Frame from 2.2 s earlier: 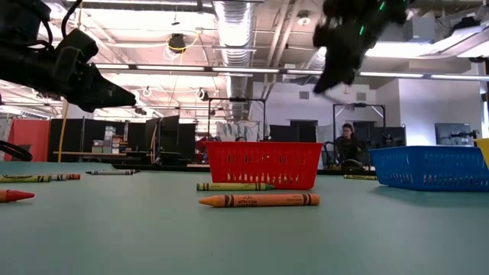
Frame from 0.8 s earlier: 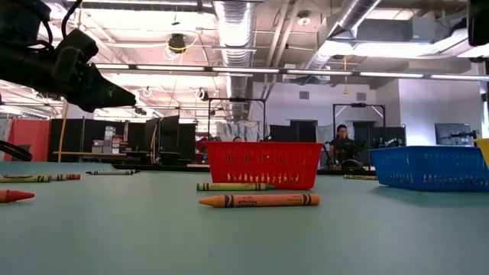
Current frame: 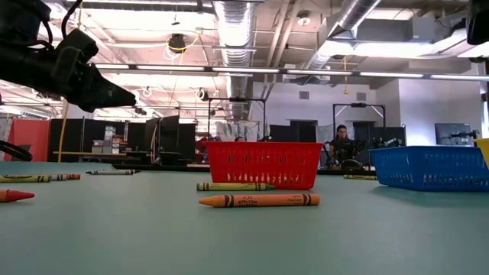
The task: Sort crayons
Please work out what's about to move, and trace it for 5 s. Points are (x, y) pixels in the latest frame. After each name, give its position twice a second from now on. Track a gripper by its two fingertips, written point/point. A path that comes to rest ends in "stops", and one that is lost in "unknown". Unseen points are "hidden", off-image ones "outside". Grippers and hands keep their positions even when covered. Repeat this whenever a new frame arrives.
robot's left gripper: (134, 101)/(134, 98) (134, 101)/(134, 98) (134, 101)/(134, 98) (134, 101)/(134, 98) (134, 101)/(134, 97) (133, 104)/(136, 95) (142, 74)/(143, 64) (98, 75)/(90, 57) (52, 142)/(29, 127) (25, 152)/(2, 144) outside
robot's right gripper: outside outside (394, 31)/(387, 44) (323, 27)/(320, 35) (301, 33)/(300, 38) (309, 22)/(306, 29) (312, 19)/(309, 27) (312, 20)/(308, 27) (311, 20)/(308, 27) (315, 35)/(311, 40) (322, 37)/(318, 42)

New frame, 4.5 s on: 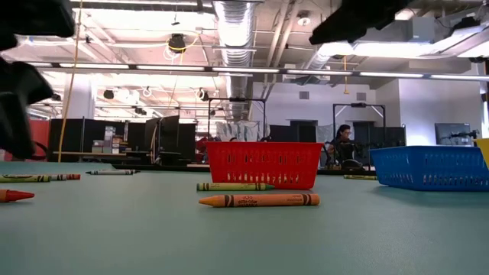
red crayon: (11, 196) (12, 194) (27, 178) (214, 100) (300, 82) hidden hidden hidden hidden hidden hidden
robot's left gripper: (25, 152)/(2, 144) outside (40, 178)/(38, 179) (255, 81)/(255, 81) (341, 76)/(342, 75) (437, 110)/(438, 109) (427, 116)/(429, 115) (399, 99)/(408, 93) (245, 73)/(247, 73) (174, 81)/(176, 80) (118, 134)/(119, 137)
robot's right gripper: (315, 35)/(311, 40) (322, 37)/(318, 42) (341, 37)/(335, 43) (396, 4)/(381, 14) outside outside outside (481, 23)/(463, 29) (396, 50)/(392, 52) (331, 62)/(328, 66) (301, 86)/(300, 90)

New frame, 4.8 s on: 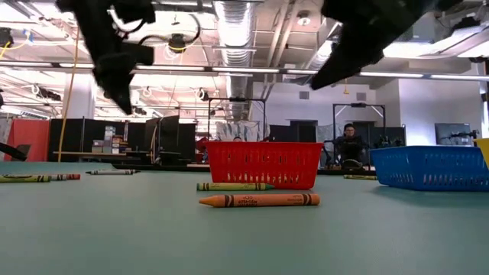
black crayon with gray wrapper: (120, 171) (120, 171) (120, 171) (126, 168) (157, 148) (237, 74) (253, 11) (255, 11) (259, 14) (271, 14) (286, 14)
robot's left gripper: (130, 113)/(132, 113) (130, 154)/(132, 157) (128, 170)/(131, 171) (129, 174)/(129, 174) (170, 150)/(170, 150) (260, 33)/(260, 32) outside outside outside outside outside
robot's right gripper: (312, 84)/(310, 87) (304, 86)/(302, 90) (322, 97)/(317, 100) (325, 100)/(320, 103) (336, 99)/(329, 102) (326, 66)/(321, 70) (279, 3)/(277, 9) (271, 3)/(267, 11) (268, 3)/(261, 18) outside/(259, 12) (264, 9)/(261, 15)

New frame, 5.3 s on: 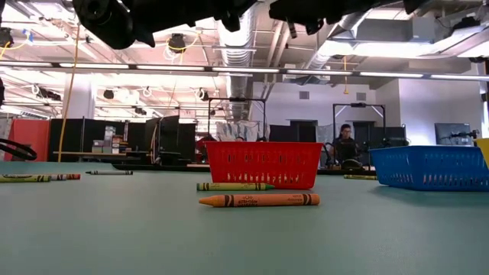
black crayon with gray wrapper: (290, 17) (310, 32) (436, 61) hidden hidden hidden hidden hidden hidden hidden hidden
robot's left gripper: outside outside (250, 42)/(246, 34) (269, 35)/(268, 26) (266, 45)/(268, 37) (241, 59)/(244, 51) (200, 106)/(203, 101) (123, 130)/(123, 124) (80, 153)/(82, 154) (83, 153)/(85, 157) (62, 180)/(63, 185)
robot's right gripper: (272, 9)/(271, 13) (289, 23)/(288, 24) (409, 65)/(409, 66) outside outside outside outside (466, 22)/(452, 35) outside/(433, 4) outside/(435, 3) outside/(445, 0)

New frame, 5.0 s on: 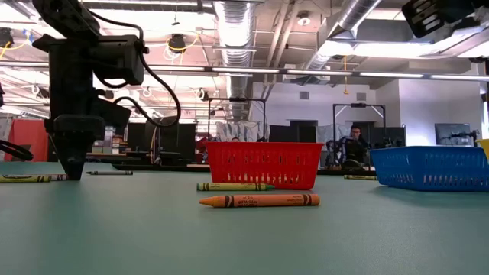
red crayon: (58, 177) (105, 170) (194, 129) (293, 81) (376, 80) (418, 99) hidden hidden hidden hidden hidden
robot's left gripper: (62, 180)/(63, 185) (96, 180)/(96, 180) (248, 37)/(248, 36) (301, 39)/(301, 38) (403, 44)/(403, 43) (428, 97)/(428, 96) (416, 102)/(425, 91) (354, 92)/(361, 84) (265, 94)/(266, 89) (218, 107)/(218, 105) (211, 88)/(213, 88)
robot's right gripper: outside/(445, 0) outside outside/(445, 9) outside/(453, 11) (472, 42)/(450, 52) (471, 62)/(451, 69) (453, 64)/(437, 70) (418, 45)/(407, 53) (342, 73)/(338, 79) (291, 133)/(294, 136) (270, 160)/(273, 160)

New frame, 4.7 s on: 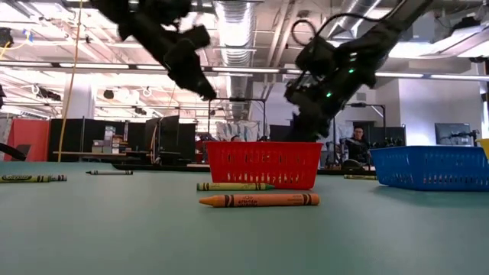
yellow-green crayon: hidden hidden hidden (269, 135) (257, 105) (264, 124) hidden hidden hidden hidden hidden
orange crayon: (261, 200) (261, 200) (261, 200) (261, 200) (261, 200) (261, 200) (261, 200) (261, 200) (261, 200) (274, 204) (287, 203)
robot's left gripper: (216, 98)/(216, 96) (208, 91)/(210, 92) (204, 94)/(206, 94) (205, 93)/(206, 92) (208, 91)/(209, 89) (205, 103)/(203, 96) (187, 104)/(182, 95) (187, 108)/(175, 93) (285, 147)/(280, 135) (261, 208)/(260, 217) (250, 231)/(250, 237)
robot's right gripper: (281, 148)/(284, 150) (271, 172)/(273, 172) (278, 180)/(279, 180) (269, 121)/(269, 121) (252, 101)/(252, 101) (260, 121)/(260, 121) (264, 121)/(264, 125) (286, 120)/(283, 123) (315, 69)/(309, 74) (365, 68)/(357, 72) (364, 63)/(356, 68)

